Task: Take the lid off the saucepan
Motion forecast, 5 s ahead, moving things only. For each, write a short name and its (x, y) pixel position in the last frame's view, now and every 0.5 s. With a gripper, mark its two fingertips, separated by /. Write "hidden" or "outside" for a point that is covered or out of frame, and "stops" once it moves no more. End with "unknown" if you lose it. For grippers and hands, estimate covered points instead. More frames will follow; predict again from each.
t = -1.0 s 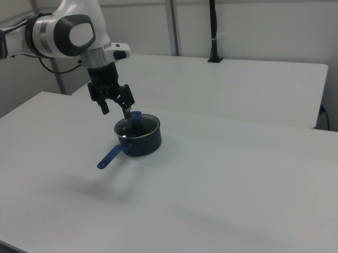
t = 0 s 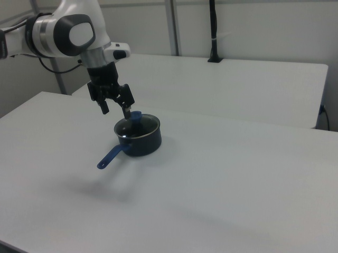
gripper: (128, 117)/(108, 113) (128, 118)/(107, 115) (134, 119)/(114, 116) (143, 114)/(123, 112) (144, 109)/(124, 107) (147, 108)/(126, 114) (145, 110)/(127, 116) (144, 113)/(127, 119) (142, 114)/(127, 119) (144, 115)/(123, 121) (143, 117)/(126, 122)

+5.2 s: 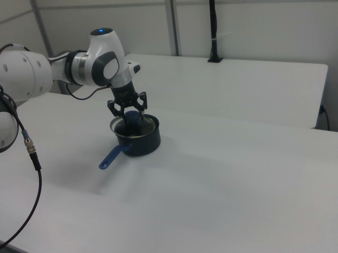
glass lid with blue knob: (133, 125) (133, 119) (133, 113) (144, 133) (157, 158) (167, 178) (170, 183) stops
gripper: (142, 118)/(128, 122) (142, 116)/(128, 119) (141, 106)/(126, 109) (166, 121)/(150, 122) (177, 160)/(161, 161) (176, 172)/(161, 174) (178, 177)/(158, 180) (183, 165)/(158, 167) (176, 132)/(151, 133) (147, 114)/(126, 112) (140, 108)/(118, 106)

